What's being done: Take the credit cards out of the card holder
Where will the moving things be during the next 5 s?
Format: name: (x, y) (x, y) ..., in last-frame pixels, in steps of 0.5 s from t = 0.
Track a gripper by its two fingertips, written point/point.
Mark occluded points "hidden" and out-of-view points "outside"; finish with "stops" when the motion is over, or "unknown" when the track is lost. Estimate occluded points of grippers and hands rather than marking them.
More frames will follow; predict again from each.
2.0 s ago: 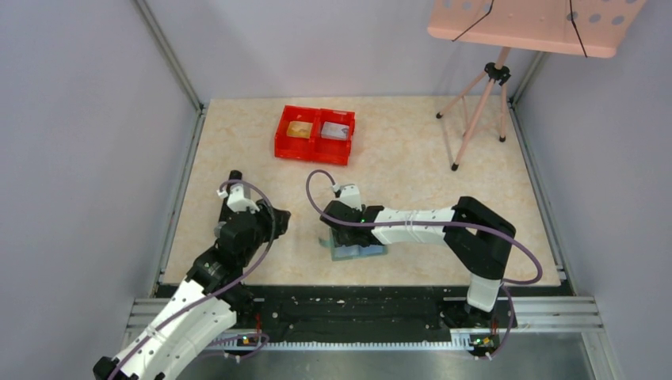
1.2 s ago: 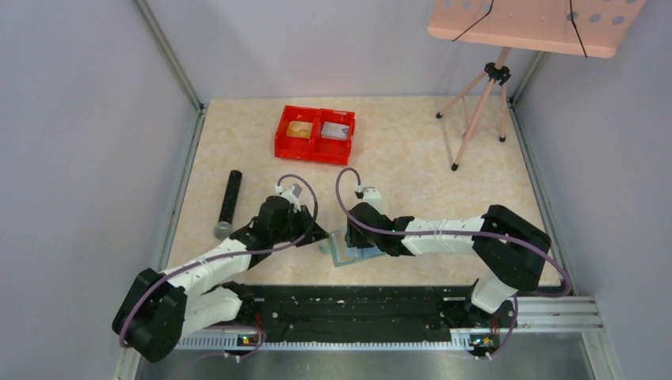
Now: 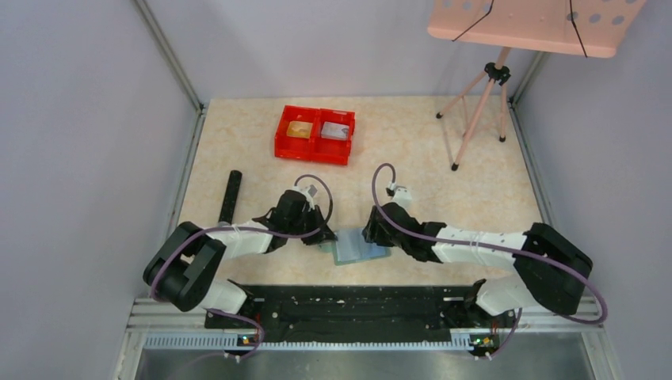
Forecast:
robot's left gripper: (337, 239)/(337, 238) (335, 238)/(336, 238) (330, 247)/(330, 247) stops
robot's right gripper: (364, 232)/(376, 233) (353, 225)/(370, 225) (338, 238)/(358, 235) (339, 241)/(360, 237) (340, 240)/(359, 237) (345, 240)/(358, 237) (360, 238)/(375, 236) (375, 225)/(389, 225) (348, 240)/(365, 238) (336, 243)/(354, 239) (335, 245)/(355, 240)

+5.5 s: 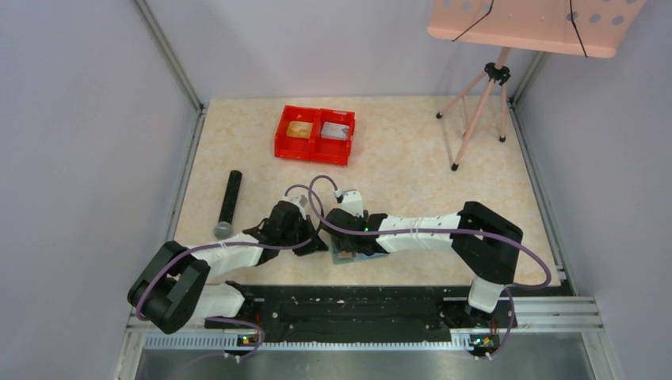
gold credit card: (346, 245) hidden (368, 242) (368, 242) (368, 242) (366, 242) (365, 242) (365, 242) (362, 242) (355, 241) (349, 242)
robot's left gripper: (327, 248)/(327, 248) (327, 248)/(327, 248) (327, 238)/(328, 237) (343, 232)/(347, 230) (353, 238)/(357, 236) (354, 242)/(359, 241) (354, 245)/(359, 244) (357, 245)/(360, 244) (354, 245)/(354, 245) (341, 237)/(341, 237) (342, 241)/(342, 241)
robot's right gripper: (338, 243)/(355, 239) (348, 240)/(365, 237) (365, 231)/(381, 230) (366, 233)/(375, 232) (368, 237)/(377, 237) (368, 241)/(375, 241) (369, 241)/(374, 242) (370, 242)/(374, 242) (371, 241)/(375, 242) (370, 241)/(376, 241) (361, 220)/(369, 213)

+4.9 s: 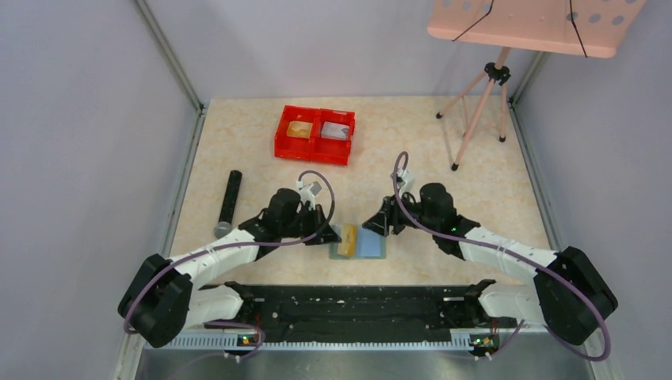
gold credit card: (349, 240) (353, 249) (355, 251) (355, 230) (357, 213) (363, 206) (368, 200) (358, 191) (325, 163) (297, 145) (298, 137)
robot's left gripper: (341, 240)/(341, 240) (344, 246)/(344, 246) (346, 247)/(346, 247) (338, 221)/(345, 222) (345, 203)/(350, 202) (351, 205)/(354, 204) (355, 201)/(356, 201) (352, 196)/(352, 196) (312, 157)/(312, 157) (288, 140)/(288, 140) (289, 126)/(289, 126)
robot's right gripper: (363, 224)/(371, 219) (355, 232)/(356, 224) (354, 238)/(354, 235) (357, 220)/(357, 220) (368, 198)/(368, 198) (380, 191)/(380, 191) (382, 192)/(382, 192) (383, 196)/(383, 197) (380, 203)/(393, 204) (376, 211)/(394, 211) (369, 202)/(388, 202)

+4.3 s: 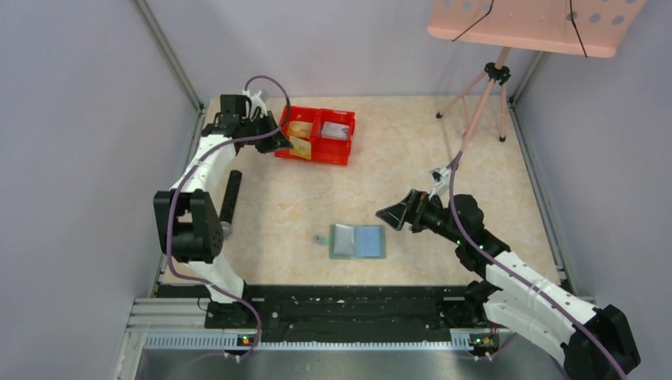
gold credit card: (297, 148) (298, 140) (298, 131) stops
robot's left gripper: (292, 146)/(292, 146) (289, 130)/(289, 130) (293, 125)/(293, 125) (297, 122)/(297, 122) (298, 121)/(298, 121) (299, 119)/(300, 118) (299, 119)/(301, 119) (297, 117)/(299, 116) (289, 108)/(293, 107) (282, 101)/(294, 96) (296, 133)/(317, 128)
robot's right gripper: (378, 212)/(394, 212) (371, 201)/(390, 200) (365, 197)/(385, 197) (361, 193)/(381, 194) (359, 190)/(380, 192) (359, 190)/(380, 192) (358, 187)/(378, 189) (358, 186)/(378, 188) (358, 186)/(378, 188) (363, 185)/(386, 186) (387, 175)/(414, 175)

